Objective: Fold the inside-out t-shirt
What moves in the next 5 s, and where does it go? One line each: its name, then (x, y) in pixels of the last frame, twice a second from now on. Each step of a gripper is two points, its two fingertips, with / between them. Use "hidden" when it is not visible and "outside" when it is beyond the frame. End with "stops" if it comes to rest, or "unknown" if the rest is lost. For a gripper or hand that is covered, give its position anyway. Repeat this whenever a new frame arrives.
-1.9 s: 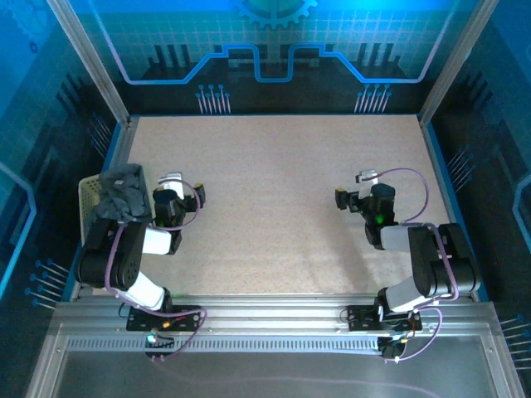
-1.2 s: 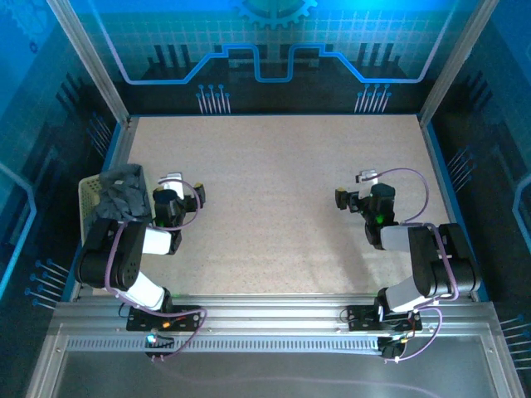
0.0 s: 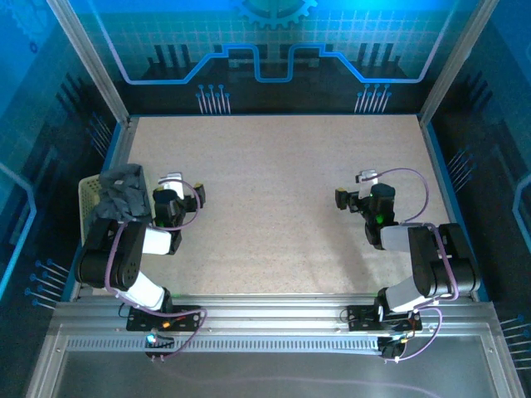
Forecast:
grey-blue t-shirt: (119, 206) (119, 206) (119, 206) (119, 206) (119, 206) (114, 198) (177, 164) (243, 171) (300, 208) (291, 214) (288, 216)
robot's left gripper: (168, 187)/(196, 185) (175, 185)/(204, 187) (148, 162)/(177, 148) (104, 223)/(126, 199) (120, 230)/(132, 214) (103, 171)/(104, 171) (144, 67)/(145, 67) (289, 88)/(290, 88) (225, 201)/(225, 201) (222, 224)/(223, 224) (221, 226)/(221, 225)
robot's right gripper: (341, 189)/(369, 185) (341, 184)/(370, 177) (369, 152)/(400, 157) (364, 171)/(392, 180) (360, 174)/(387, 184) (359, 177)/(386, 187) (358, 176)/(385, 185) (357, 177)/(384, 187) (345, 181)/(373, 189) (296, 181)/(322, 177) (279, 196)/(299, 190)

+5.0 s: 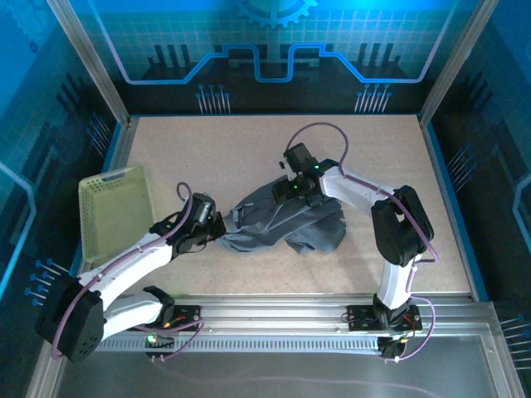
grey-blue t-shirt: (288, 216) (287, 214) (285, 201) (289, 157) (227, 201) (215, 222) (212, 221) (208, 220) (225, 222) (231, 226) (232, 226)
robot's left gripper: (221, 226)/(221, 225) (218, 221)/(218, 221) (213, 193)/(214, 193) (198, 114)/(199, 114) (208, 116)/(208, 116) (215, 164)/(215, 164) (195, 155)/(195, 155) (184, 154)/(185, 154) (187, 165)/(188, 165) (198, 181)/(199, 181) (198, 181)/(199, 181)
robot's right gripper: (279, 196)/(299, 190) (295, 192)/(295, 192) (318, 173)/(318, 173) (392, 103)/(393, 103) (377, 115)/(378, 114) (260, 236)/(276, 220) (211, 255)/(227, 236) (232, 249)/(232, 249) (284, 215)/(284, 215) (282, 217)/(299, 207) (263, 209)/(279, 204)

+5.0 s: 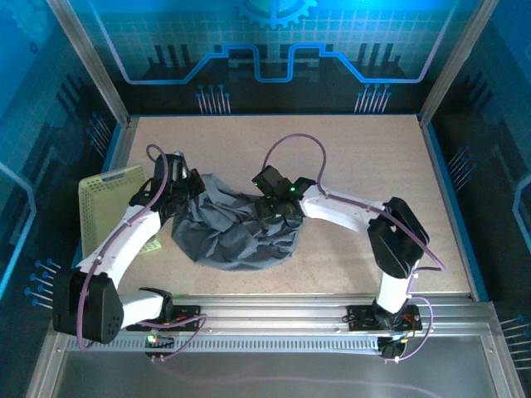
grey-blue t-shirt: (232, 226) (232, 226) (236, 217) (253, 178) (253, 197) (265, 217) (271, 214) (274, 212) (274, 212) (283, 208) (287, 206)
robot's left gripper: (198, 181)/(199, 181) (198, 180)/(198, 180) (191, 175)/(191, 175) (162, 127)/(163, 127) (126, 112)/(126, 112) (218, 125)/(219, 125) (221, 126)/(237, 117) (202, 165)/(228, 157) (221, 196)/(240, 190) (231, 202)/(248, 196) (253, 211)/(278, 217)
robot's right gripper: (263, 209)/(279, 204) (267, 215)/(277, 213) (289, 196)/(290, 196) (338, 158)/(339, 158) (389, 132)/(390, 132) (335, 145)/(336, 145) (323, 129)/(342, 127) (323, 151)/(347, 149) (299, 201)/(320, 201) (325, 191)/(345, 196) (327, 178)/(351, 181)

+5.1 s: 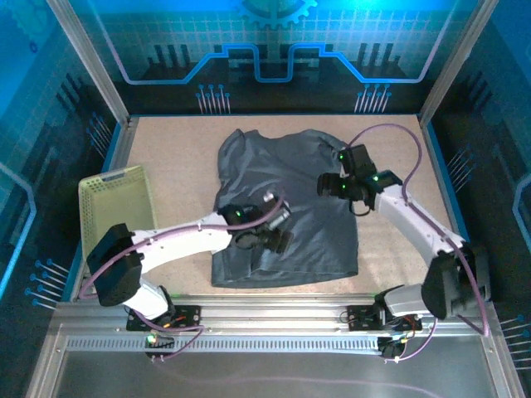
robot's left gripper: (260, 228)/(284, 239) (253, 257)/(271, 272) (257, 260)/(261, 263) (265, 250)/(265, 251) (280, 219)/(281, 219) (286, 203)/(286, 203) (280, 195)/(281, 195) (278, 199)/(278, 199) (276, 204)/(277, 204) (276, 210)/(277, 210) (300, 191)/(300, 191)
robot's right gripper: (324, 186)/(348, 188) (324, 214)/(350, 214) (326, 221)/(352, 220) (322, 229)/(348, 226) (280, 276)/(299, 260) (269, 268)/(287, 256) (269, 256)/(285, 246) (282, 243)/(300, 235) (288, 237)/(306, 228) (293, 226)/(311, 220) (277, 235)/(299, 224)

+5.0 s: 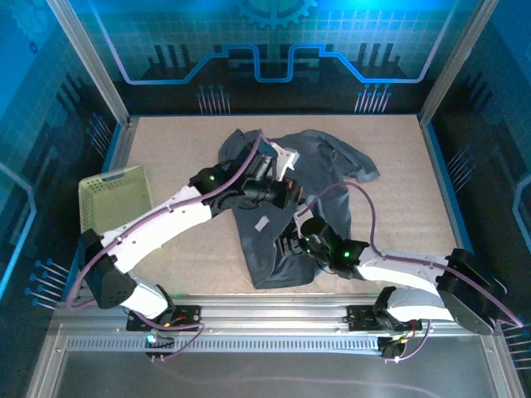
grey-blue t-shirt: (291, 199) (295, 195) (296, 185) (297, 183) (300, 182) (300, 182) (300, 187) (298, 184) (297, 181) (295, 177) (293, 173)
robot's left gripper: (300, 192)/(300, 192) (309, 181)/(309, 181) (299, 178)/(299, 178) (290, 179)/(290, 179) (294, 185)/(294, 186) (294, 178)/(294, 178) (324, 157)/(324, 157) (341, 157)/(341, 157) (333, 167)/(334, 168) (385, 188)/(385, 188) (403, 179)/(404, 179)
robot's right gripper: (278, 235)/(299, 224) (279, 225)/(302, 219) (285, 199)/(306, 195) (299, 192)/(318, 187) (308, 186)/(327, 185) (305, 196)/(324, 193) (287, 202)/(311, 198) (283, 192)/(307, 190) (284, 177)/(305, 176) (264, 168)/(285, 168) (252, 168)/(273, 169)

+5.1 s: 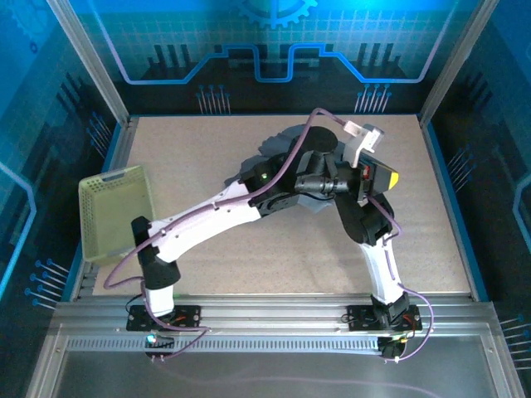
grey-blue t-shirt: (292, 172) (287, 177) (280, 182) (270, 192) (282, 198) (282, 201) (299, 231) (295, 231) (280, 217) (250, 206) (258, 215)
robot's left gripper: (398, 179)/(398, 179) (307, 150)/(307, 150) (224, 126)/(225, 126) (205, 166)/(205, 166) (229, 184)/(232, 182) (213, 185)/(234, 179) (266, 186)/(284, 189) (278, 208)/(293, 214) (261, 192)/(261, 192) (259, 183)/(259, 183) (263, 185)/(263, 185)
robot's right gripper: (250, 169)/(271, 171) (261, 184)/(278, 184) (286, 198)/(287, 198) (290, 192)/(291, 192) (283, 179)/(283, 179) (287, 175)/(288, 174) (297, 203)/(298, 203) (297, 202)/(298, 202) (315, 192)/(316, 192) (290, 203)/(309, 194) (276, 200)/(290, 196)

